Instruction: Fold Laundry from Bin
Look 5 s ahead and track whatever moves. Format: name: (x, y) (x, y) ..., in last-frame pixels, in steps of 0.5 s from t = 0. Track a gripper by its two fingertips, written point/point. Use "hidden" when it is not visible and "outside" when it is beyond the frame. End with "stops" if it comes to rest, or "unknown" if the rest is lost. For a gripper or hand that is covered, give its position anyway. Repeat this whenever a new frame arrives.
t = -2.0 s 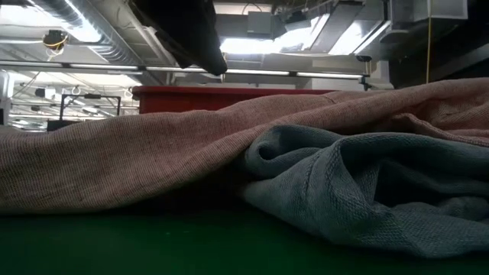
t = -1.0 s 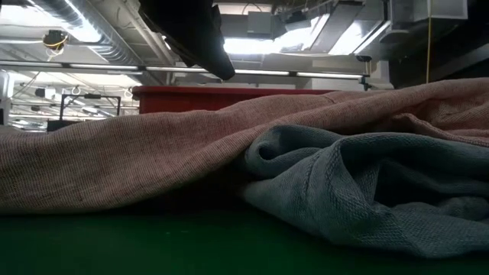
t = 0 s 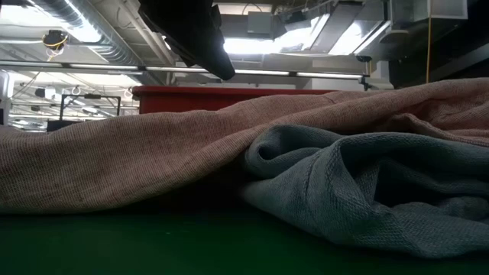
pink woven garment: (214, 141) (214, 141) (214, 141) (214, 141) (214, 141) (214, 141) (213, 138) (218, 130) (222, 121) (225, 114) (230, 116)
robot's left gripper: (231, 76)/(231, 76) (234, 78)/(234, 78) (234, 78)/(234, 78) (185, 45)/(185, 45) (83, 70)/(78, 66) (153, 125)/(142, 112) (189, 136)/(189, 135) (229, 72)/(230, 71) (235, 77)/(235, 76) (231, 67)/(232, 66) (206, 46)/(207, 30)
robot's right gripper: outside outside outside outside outside outside outside/(451, 35) (321, 34)/(303, 37) (259, 32)/(254, 44) (237, 58)/(236, 60) (230, 58)/(230, 59)

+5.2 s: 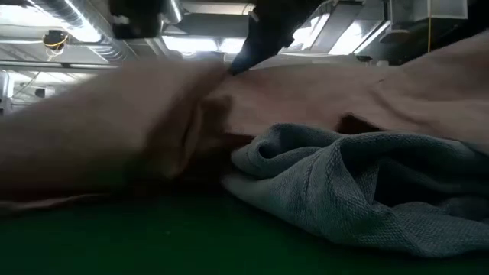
pink woven garment: (233, 118) (237, 120) (238, 121) (238, 122) (228, 119) (230, 119) (237, 124) (237, 124) (237, 125) stops
robot's left gripper: (158, 27)/outside (64, 60)/(47, 25) (72, 202)/(64, 211) (58, 191)/(58, 191) (36, 73)/(36, 72) (29, 78)/(29, 79) (30, 86)/(35, 92) (67, 98)/(81, 94) (62, 134)/(72, 138) (52, 148)/(55, 152) (27, 110)/(28, 111)
robot's right gripper: (232, 68)/(232, 68) (232, 69)/(232, 70) (231, 68)/(232, 68) (236, 72)/(236, 73) (246, 82)/(246, 82) stops

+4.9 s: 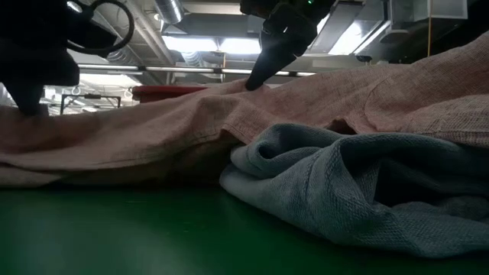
pink woven garment: (241, 126) (241, 126) (241, 127) (241, 128) (241, 128) (241, 128) (232, 124) (222, 115) (215, 113) (216, 120) (222, 131)
blue-grey woven garment: (373, 188) (373, 188) (373, 188) (373, 188) (373, 188) (373, 188) (373, 188) (373, 188) (373, 188) (377, 186) (384, 182)
robot's left gripper: (29, 111)/(29, 111) (14, 108)/(16, 115) (64, 83)/(67, 87) (66, 134)/(55, 138) (76, 176)/(66, 186) (84, 183)/(83, 185) (54, 127)/(54, 127) outside outside outside outside
robot's right gripper: (249, 84)/(249, 84) (249, 84)/(249, 84) (249, 84)/(249, 84) (249, 84)/(249, 84) (249, 84)/(249, 84) (249, 84)/(249, 84) (249, 84)/(249, 84) (248, 83)/(248, 83) (287, 88)/(284, 92) (398, 147)/(381, 148) (377, 146)/(367, 142)

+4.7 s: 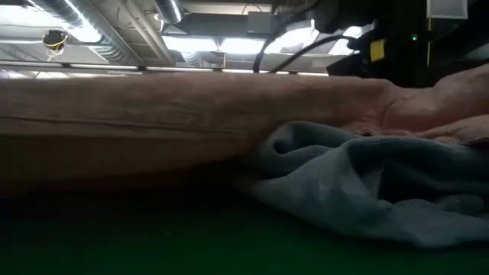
pink woven garment: (218, 123) (225, 136) (229, 139) (229, 141) (229, 141) (229, 141) (229, 141) (229, 141) (229, 141) (229, 141) (224, 133)
robot's right gripper: (402, 156)/(386, 153) (369, 141)/(361, 137) (404, 56)/(393, 66) outside outside outside outside outside outside outside outside

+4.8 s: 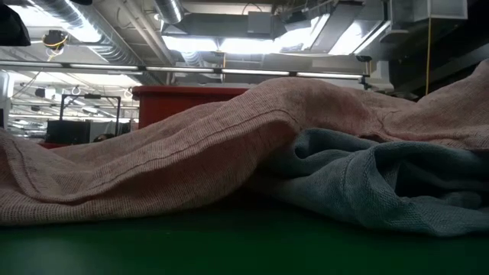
pink woven garment: (229, 141) (216, 122) (202, 103) (222, 87) (225, 83) (225, 84) (222, 88) (218, 95) (223, 115) (225, 131) (221, 137)
robot's left gripper: outside outside outside outside outside outside outside outside outside (32, 124)/(32, 124) (2, 128)/(2, 128)
robot's right gripper: outside outside outside outside outside outside outside outside (479, 25)/(479, 26) (428, 51)/(428, 51) (395, 61)/(395, 61)

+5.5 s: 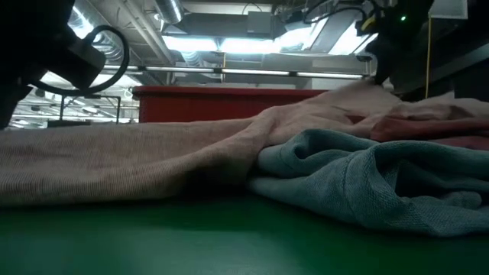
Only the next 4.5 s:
pink woven garment: (210, 147) (208, 150) (206, 151) (206, 152) (206, 152) (206, 152) (207, 153) (210, 155) (212, 156) (214, 157)
robot's left gripper: outside (6, 132)/(1, 142) (19, 150)/(16, 155) (35, 145)/(35, 145) (120, 118)/(120, 118) (140, 114)/(140, 114) (118, 135)/(118, 135) (11, 223)/(11, 223) outside (41, 132)/(41, 132)
robot's right gripper: (377, 83)/(377, 83) (369, 93)/(369, 93) (369, 95)/(371, 92) (409, 73)/(408, 76) (478, 72)/(472, 83) outside (483, 119)/(481, 120) outside outside outside

